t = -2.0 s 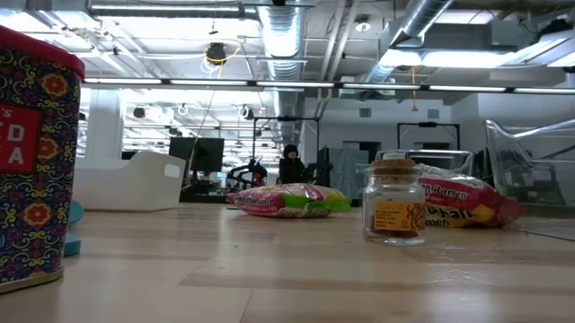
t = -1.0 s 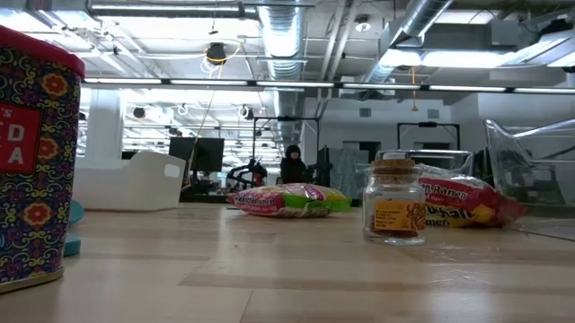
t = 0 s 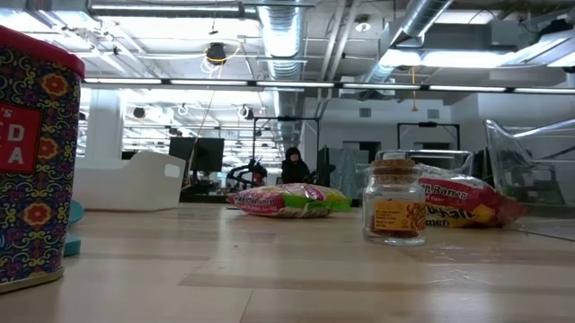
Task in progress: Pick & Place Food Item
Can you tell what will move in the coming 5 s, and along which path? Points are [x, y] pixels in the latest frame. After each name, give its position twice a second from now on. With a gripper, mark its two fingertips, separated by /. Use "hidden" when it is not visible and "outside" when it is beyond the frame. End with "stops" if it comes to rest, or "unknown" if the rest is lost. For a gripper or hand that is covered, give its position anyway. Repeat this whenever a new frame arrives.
small glass spice jar: hidden hidden [413, 35] [406, 105] [385, 135] [378, 156] [379, 171] [380, 179] [380, 182] stops
robot's right gripper: outside outside [412, 16]/[415, 36] [393, 88]/[408, 97] [370, 115]/[384, 120] [367, 131]/[381, 137] [366, 147]/[381, 153] [370, 155]/[384, 159] [371, 162]/[385, 166] [365, 158]/[383, 164] [372, 128]/[389, 136]

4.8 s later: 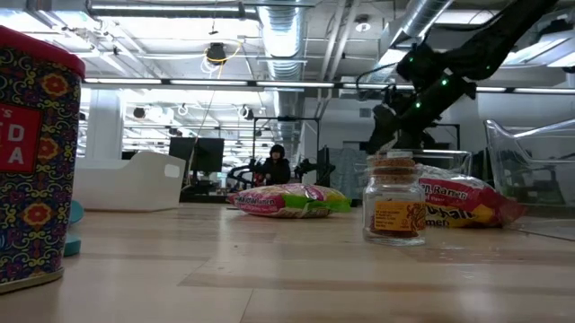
teal plastic utensil: [59, 228] [59, 228] [59, 228] [59, 228] [59, 228] [59, 228] [59, 228] [59, 228] [60, 228] [61, 229] [91, 232]
robot's left gripper: outside outside outside outside outside [71, 22]/outside [62, 150]/[48, 136] [77, 189]/[69, 179] [54, 207]/[46, 195] [59, 212]/[53, 200] [75, 230]/[74, 227]
robot's right gripper: [365, 148]/[384, 155] [385, 92]/[396, 107] outside/[426, 4] outside outside outside outside outside outside/[434, 2] stops

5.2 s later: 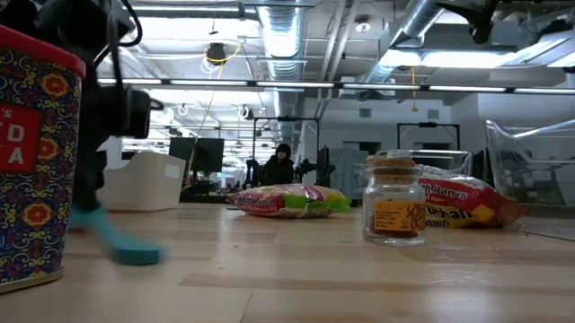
teal plastic utensil: [110, 234] [157, 171] [204, 107] [181, 122] [188, 85] hidden [216, 11] [192, 50] [161, 92] [137, 120] [128, 146]
robot's left gripper: [93, 209]/[93, 208] [210, 63]/[210, 63] [177, 94]/[177, 93] [138, 119]/[138, 119] [150, 103]/[150, 103] outside outside [200, 47]/[200, 46] [178, 74]/[178, 74] [152, 100]/[152, 100] [158, 128]/[158, 128]
robot's right gripper: outside/[434, 3] outside/[434, 3] outside/[434, 3] outside/[434, 5] outside/[433, 6] outside/[432, 7] outside/[432, 6] outside/[433, 6] outside/[433, 7] outside/[432, 10] outside/[433, 16]

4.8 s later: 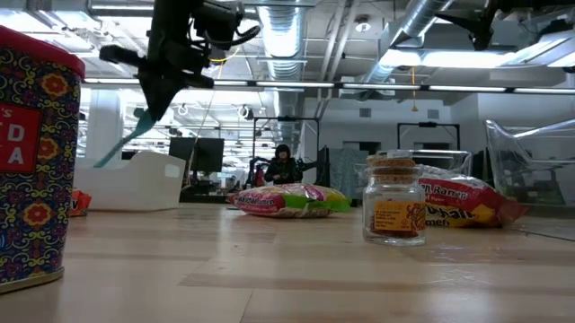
teal plastic utensil: [125, 140] [133, 154] [123, 155] hidden hidden hidden hidden hidden hidden hidden hidden
pink and green ramen packet: [303, 197] [303, 197] [303, 197] [303, 197] [303, 197] [303, 197] [303, 197] [303, 197] [304, 197] [309, 197] [316, 196]
robot's left gripper: [156, 122]/[156, 122] [160, 135]/[159, 135] [153, 136]/[152, 136] [154, 136]/[147, 135] [188, 119]/[176, 120] [253, 23]/[259, 16] [280, 101]/[291, 91] [287, 161]/[300, 152] [279, 188]/[293, 181] [287, 197]/[301, 189] [296, 190]/[299, 189]

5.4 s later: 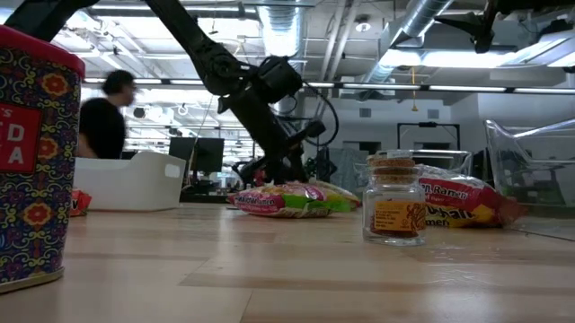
pink and green ramen packet: [320, 195] [321, 158] [338, 118] [351, 47] [349, 22] [346, 26] [347, 25] [343, 29] [337, 39] [362, 46] [418, 53]
robot's left gripper: [308, 181]/[308, 181] [321, 124]/[321, 124] [335, 77]/[335, 77] outside outside outside outside outside outside outside outside
robot's right gripper: outside/[433, 19] outside/[432, 17] outside/[429, 15] outside/[392, 26] outside/[352, 23] outside/[330, 18] outside/[335, 6] outside outside outside [405, 7]/[405, 7]

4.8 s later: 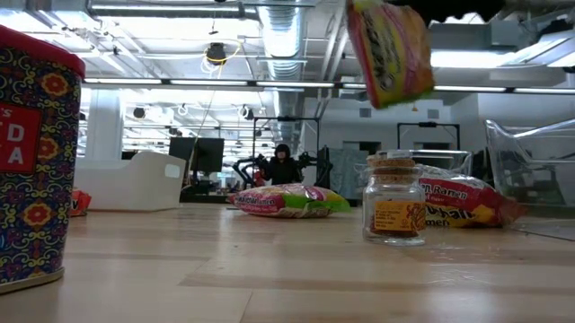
pink and green ramen packet: [390, 51] [461, 56] hidden hidden hidden hidden hidden hidden hidden hidden hidden
clear plastic bin: [545, 180] [545, 180] [545, 180] [545, 180] [552, 181] [564, 181] stops
robot's right gripper: [387, 5]/[387, 5] [440, 7]/[440, 7] outside outside outside outside outside outside outside outside [540, 112]/[540, 112]

